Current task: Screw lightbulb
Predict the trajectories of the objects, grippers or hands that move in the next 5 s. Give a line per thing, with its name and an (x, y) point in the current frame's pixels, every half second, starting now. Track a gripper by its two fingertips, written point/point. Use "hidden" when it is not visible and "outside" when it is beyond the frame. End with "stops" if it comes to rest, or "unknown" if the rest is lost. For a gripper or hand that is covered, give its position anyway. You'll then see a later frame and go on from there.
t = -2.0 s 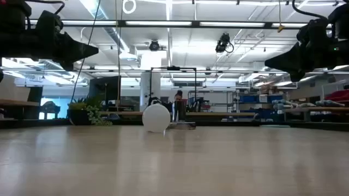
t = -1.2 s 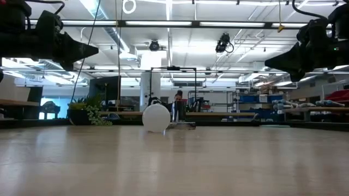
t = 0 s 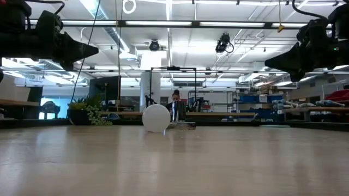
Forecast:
robot's left gripper: (98, 51)/(98, 51) (98, 51)/(98, 51) (98, 51)/(98, 51) (98, 51)/(98, 51) (98, 51)/(98, 51) (98, 45)/(97, 45) (96, 36)/(96, 35) (100, 54)/(99, 53) (101, 75)/(100, 74) (101, 80)/(100, 79) (101, 82)/(100, 81)
robot's right gripper: (264, 63)/(264, 64) (264, 54)/(263, 55) (267, 37)/(263, 45) (259, 22)/(253, 35) (239, 24)/(234, 37) (214, 19)/(211, 32) (177, 31)/(178, 41) (153, 58)/(165, 66) (137, 89)/(158, 94) (144, 110)/(166, 111) (147, 124)/(165, 124)

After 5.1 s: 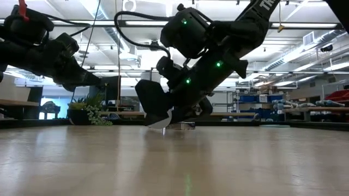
white light bulb: (158, 115) (145, 87) (131, 58) (122, 40) (120, 36) (120, 31) (120, 27) (127, 19) (136, 11) (146, 4) (161, 4)
robot's left gripper: (101, 83)/(100, 81) (93, 70)/(91, 67) (89, 38)/(80, 29) (104, 50)/(91, 38) (115, 58)/(99, 49) (111, 67)/(94, 59) (113, 60)/(99, 51) (117, 54)/(101, 42) (131, 43)/(120, 35) (169, 3)/outside (183, 14)/(182, 5)
robot's right gripper: (146, 123)/(164, 123) (113, 67)/(130, 80) (115, 39)/(129, 59) (115, 33)/(128, 57) (114, 29)/(126, 55) (114, 27)/(126, 54) (114, 25)/(126, 53) (114, 25)/(126, 53) (131, 6)/(140, 39) outside outside/(180, 2)

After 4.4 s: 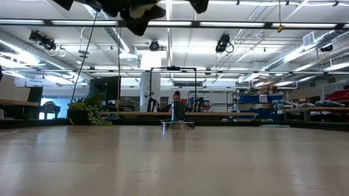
white light bulb: (143, 4) (158, 4) (173, 5) (178, 9) (176, 16) (177, 20) (177, 21) (177, 21) (180, 18) (188, 47) (188, 71)
robot's left gripper: (163, 8)/outside (180, 11)/(179, 3) (187, 14)/(186, 6) (184, 27)/(183, 20) (180, 34)/(179, 28) (180, 41)/(180, 35) (182, 35)/(181, 29) (182, 37)/(181, 31) (178, 51)/(178, 46) (160, 79)/(160, 78) (153, 89)/(153, 89)
robot's right gripper: outside outside/(181, 1) outside/(180, 4) (176, 9)/(178, 23) (173, 14)/(175, 26) (172, 8)/(174, 23) (174, 17)/(175, 32) (172, 16)/(173, 29) (174, 9)/(176, 21) (184, 50)/(188, 56) (181, 68)/(186, 74)

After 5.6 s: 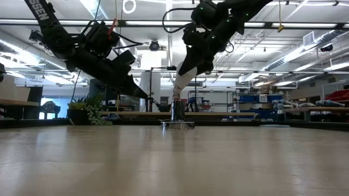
white light bulb: (185, 77) (187, 86) (195, 86) (189, 73) (187, 75) (187, 83) stops
chrome lamp socket: (178, 117) (179, 117) (186, 117) (177, 118) (177, 118) (184, 118) (187, 118) stops
robot's left gripper: (147, 95)/(147, 95) (147, 95)/(147, 95) (147, 95)/(147, 95) (162, 94)/(162, 94) (170, 110)/(170, 110) (177, 121)/(177, 121) stops
robot's right gripper: (179, 74)/(184, 80) (180, 85)/(185, 90) (191, 86)/(196, 93) (184, 72)/(189, 80) (181, 74)/(186, 80) (183, 87)/(186, 90) (178, 90)/(182, 94) (184, 88)/(188, 92) (189, 94)/(192, 98) (192, 95)/(194, 99) (196, 90)/(198, 95)

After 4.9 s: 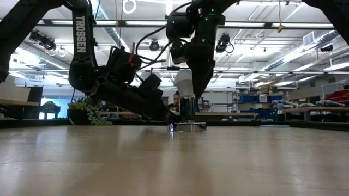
robot's right gripper: (196, 93)/(197, 97) (200, 67)/(200, 74) (187, 68)/(188, 69) (184, 72)/(184, 72) (186, 73)/(186, 73) (190, 75)/(190, 75) (195, 80)/(195, 80) (189, 56)/(189, 56) (187, 55)/(187, 55) (188, 67)/(188, 67) (190, 70)/(190, 70)

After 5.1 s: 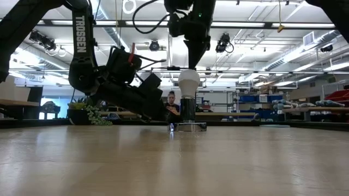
robot's right gripper: (190, 70)/(190, 70) (189, 66)/(189, 66) (190, 72)/(190, 72) (190, 71)/(190, 72) (190, 70)/(190, 71) (189, 62)/(189, 63) (185, 61)/(186, 64) (182, 66)/(183, 72) (185, 66)/(186, 72) (182, 68)/(188, 73) (183, 63)/(182, 67)

